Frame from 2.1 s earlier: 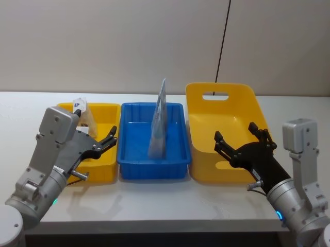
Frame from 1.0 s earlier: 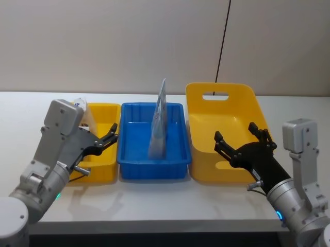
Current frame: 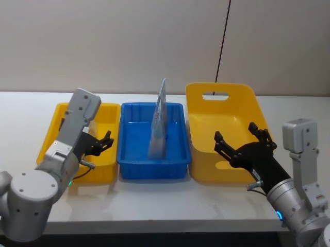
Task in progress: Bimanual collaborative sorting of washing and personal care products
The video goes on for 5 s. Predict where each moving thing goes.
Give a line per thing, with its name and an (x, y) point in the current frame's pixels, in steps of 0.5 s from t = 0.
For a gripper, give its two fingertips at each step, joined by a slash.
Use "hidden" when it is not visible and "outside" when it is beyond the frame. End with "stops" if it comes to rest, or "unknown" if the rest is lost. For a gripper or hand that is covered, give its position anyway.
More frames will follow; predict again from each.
white tissue pack: (80, 144) hidden hidden hidden hidden (80, 144) (80, 144) (80, 144) (78, 144) (74, 139) (71, 120)
robot's left gripper: (74, 119)/(107, 134) (75, 125)/(106, 138) (74, 131)/(105, 143) (74, 134)/(105, 145) (70, 133)/(101, 143) (65, 131)/(97, 140) (68, 133)/(99, 142) (70, 135)/(91, 141) (70, 139)/(82, 142) (67, 136)/(77, 139) (58, 112)/(69, 116)

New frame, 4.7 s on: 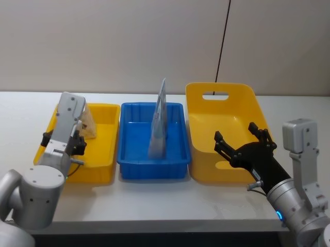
white tissue pack: (73, 136) (70, 109) (80, 90) (103, 89) (125, 101) (147, 114) (157, 141) (148, 165) (131, 171) (124, 170) (121, 169)
robot's left gripper: (64, 129)/(74, 132) (57, 99)/(68, 104) (70, 80)/(81, 87) (94, 75)/(104, 83) (119, 80)/(127, 90) (140, 95)/(147, 107) (154, 124)/(157, 138) (144, 151)/(145, 166) (127, 154)/(127, 169) (120, 153)/(120, 168) (118, 153)/(118, 167)
robot's right gripper: (218, 133)/(251, 123) (218, 133)/(251, 123) (218, 133)/(251, 123) (218, 133)/(251, 123) (218, 133)/(251, 123) (218, 133)/(251, 123) (218, 133)/(251, 123) (218, 133)/(251, 123) (218, 133)/(251, 123) (216, 133)/(249, 122) (207, 130)/(237, 114)

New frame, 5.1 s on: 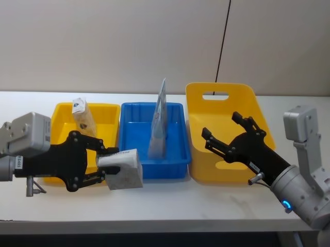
robot's right gripper: (204, 129)/(234, 113) (191, 133)/(215, 110) (178, 148)/(195, 117) (169, 171)/(176, 134) (163, 191)/(163, 150) (155, 190)/(155, 149) (147, 189)/(148, 149) (135, 190)/(137, 149) (126, 189)/(129, 149) (120, 180)/(122, 157) (119, 175)/(120, 160)

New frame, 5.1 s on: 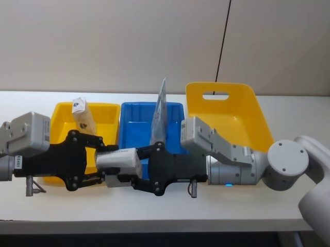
white tissue pack: (120, 167) (122, 165) (135, 165) (163, 152) (191, 130) (214, 111) (234, 99) (250, 92) (260, 90) (259, 86) (247, 80)
robot's left gripper: (117, 151)/(118, 169) (117, 141)/(119, 180) (117, 138)/(118, 183) stops
robot's right gripper: (118, 174)/(120, 160) (119, 173)/(121, 158) (134, 173)/(136, 158) (161, 160)/(165, 145) (188, 137)/(194, 124) (211, 116)/(219, 107) (230, 103)/(240, 96) (245, 97)/(255, 92) (255, 94)/(267, 92) (255, 89)/(266, 88) (240, 82)/(251, 81)

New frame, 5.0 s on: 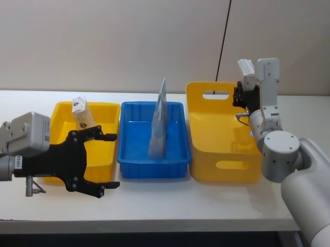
white tissue pack: (247, 80) (243, 76) (235, 74) (225, 76) (221, 110) (218, 128) (217, 135) (215, 143) hidden hidden hidden
robot's right gripper: (240, 82)/(251, 81) (237, 78)/(247, 77) (228, 77)/(238, 76) (220, 79)/(230, 77) (218, 79)/(235, 76) (214, 78)/(243, 72) (221, 70)/(253, 64) (226, 75)/(261, 69) (211, 95)/(247, 89) (189, 114)/(224, 107) (168, 125)/(202, 114)

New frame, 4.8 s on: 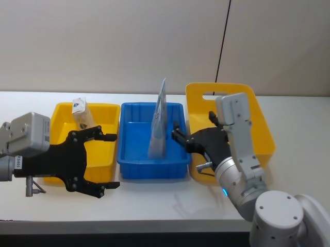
light blue refill pouch: (157, 132) (157, 132) (157, 132) (157, 132) (157, 132) (157, 132) (159, 132) (161, 132) (166, 131) (165, 123) (169, 106)
robot's right gripper: (175, 123)/(209, 113) (160, 127)/(192, 113) (148, 128)/(178, 113) (144, 129)/(174, 115) (142, 127)/(172, 115) (141, 121)/(171, 108) (149, 115)/(168, 106) (159, 112)/(165, 110) (164, 113)/(165, 112) (164, 102)/(165, 101) (168, 77)/(169, 76)

